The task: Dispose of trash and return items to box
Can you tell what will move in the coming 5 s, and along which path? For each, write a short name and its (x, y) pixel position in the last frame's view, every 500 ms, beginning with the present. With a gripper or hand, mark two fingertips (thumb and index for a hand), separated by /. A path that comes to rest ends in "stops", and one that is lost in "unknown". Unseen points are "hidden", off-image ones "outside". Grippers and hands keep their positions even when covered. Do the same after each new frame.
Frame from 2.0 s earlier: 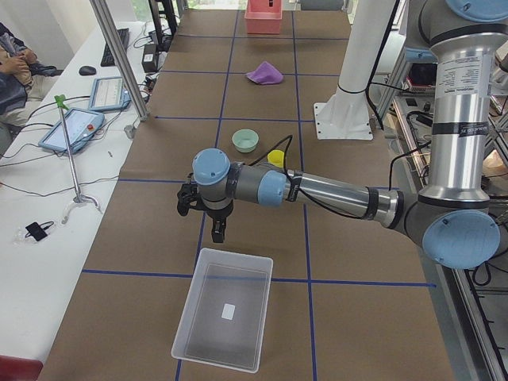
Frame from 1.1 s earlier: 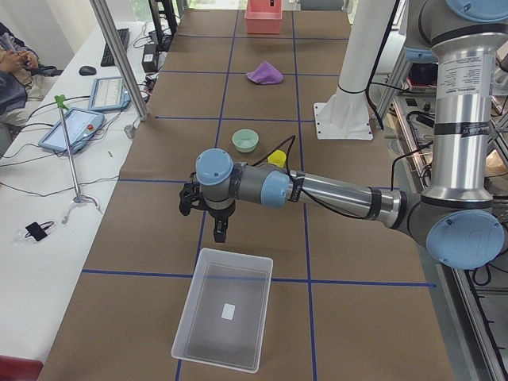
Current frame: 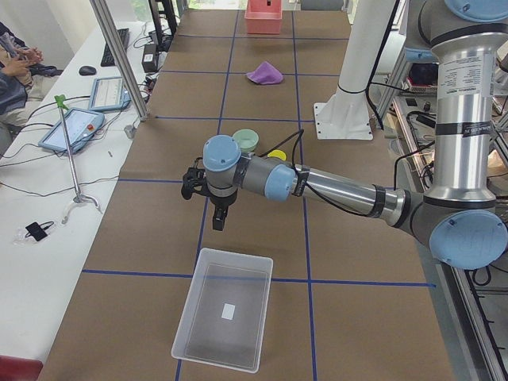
yellow cup: (276, 162) (276, 162) (276, 162) (276, 162) (276, 162) (276, 159) (274, 156) (259, 151) (245, 171) (232, 202) (224, 231)
purple cloth: (265, 74) (265, 74) (265, 74) (265, 74) (265, 74) (265, 74) (265, 74) (265, 74) (265, 74) (265, 74) (264, 62)
hand on the left: (21, 57)/(33, 62) (17, 54)/(26, 58) (14, 52)/(20, 54) (12, 50)/(17, 52) (11, 51)/(17, 54) (11, 49)/(16, 50) (11, 48)/(15, 45) (12, 49)/(18, 46) stops
hand on the right: (27, 50)/(18, 50) (33, 50)/(31, 53) (38, 49)/(45, 56) (40, 48)/(51, 56) (38, 45)/(49, 52) (39, 47)/(51, 53) (42, 49)/(54, 56) (43, 51)/(54, 57) stops
robot's left gripper: (220, 226)/(227, 200) (227, 206)/(231, 183) (243, 188)/(245, 168) (266, 174)/(267, 156) (276, 173)/(276, 156) (276, 174)/(276, 159) (276, 161)/(276, 160) (262, 152)/(262, 152) (244, 169)/(244, 169) (226, 202)/(226, 202) (218, 245)/(219, 244)
robot's right gripper: (268, 5)/outside (268, 6)/outside (262, 14)/(263, 8) (261, 27)/(262, 21) (261, 28)/(262, 22) (261, 29)/(263, 23) (261, 40)/(263, 33) (263, 53)/(264, 46) (264, 65)/(266, 57) (266, 70)/(268, 62) (264, 60)/(264, 60)

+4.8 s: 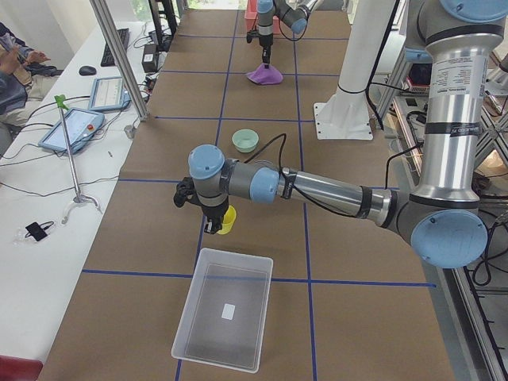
yellow cup: (225, 220) (222, 244) (220, 269) (215, 272) (210, 281) (205, 297) (206, 299) (208, 299) stops
purple cloth: (265, 74) (263, 46) (262, 19) (265, 6) (268, 4) (268, 8) (268, 11) stops
hand on the left: (13, 49)/(17, 47) (13, 52)/(18, 49) (14, 54)/(19, 52) (20, 59)/(28, 59) (20, 59)/(29, 58) (16, 55)/(23, 52) (17, 56)/(24, 56) (19, 58)/(26, 61) (22, 63)/(32, 65) stops
hand on the right: (39, 52)/(50, 60) (41, 51)/(52, 58) (44, 50)/(55, 57) (35, 51)/(47, 58) (33, 52)/(44, 59) (37, 53)/(47, 59) (37, 54)/(48, 61) (37, 56)/(49, 62) (35, 54)/(46, 61) (33, 55)/(41, 63) (30, 57)/(37, 64)
robot's left gripper: (220, 226)/(220, 225) (219, 267)/(219, 266) (215, 284)/(215, 284) (210, 280)/(210, 280) (209, 274)/(209, 273) (199, 269)/(206, 250) (197, 213)/(203, 190) (231, 164)/(231, 146) (251, 153)/(248, 139) (249, 155)/(246, 141) (249, 155)/(246, 145)
robot's right gripper: (267, 68)/(268, 65) (258, 44)/(258, 43) (258, 6)/(258, 5) outside outside outside outside outside outside (251, 2)/outside (251, 3)/outside

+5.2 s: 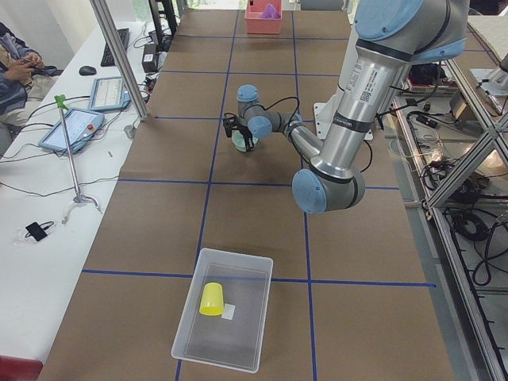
pale green bowl: (245, 140) (231, 141) (221, 158) (218, 202) hidden hidden hidden hidden (229, 336) stops
hand on the left: (24, 64)/(34, 66) (23, 64)/(33, 66) (21, 64)/(30, 65) (18, 60)/(24, 62) (20, 61)/(26, 64) (22, 62)/(29, 66) (22, 63)/(30, 67) (23, 63)/(30, 67) (23, 64)/(31, 68) stops
robot's left gripper: (249, 152)/(247, 147) (239, 144)/(239, 144) (221, 168)/(221, 168) (209, 234)/(209, 233) (215, 295)/(215, 294) (223, 329)/(223, 328) (223, 345)/(223, 344) (223, 348)/(224, 347) (207, 346)/(216, 323) (189, 302)/(200, 272) (206, 249)/(214, 222)
robot's right gripper: (251, 4)/outside (250, 9)/(250, 2) (250, 17)/(251, 10) (250, 26)/(252, 20) (250, 29)/(253, 22) (251, 29)/(253, 22) (251, 29)/(253, 22) (251, 28)/(253, 22) (251, 28)/(254, 21) (254, 21)/(256, 14) (259, 13)/(260, 6)

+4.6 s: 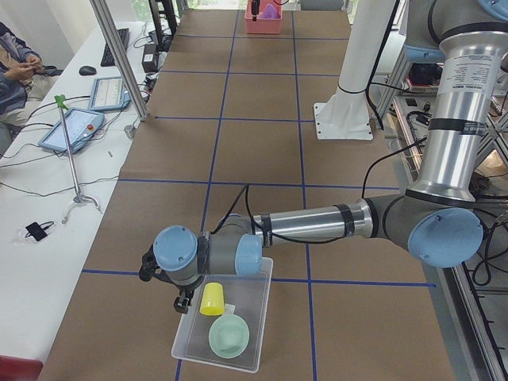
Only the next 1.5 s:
robot's left gripper: (192, 285)/(202, 255) (209, 243)/(217, 217) (226, 238)/(234, 213) (232, 239)/(239, 214)

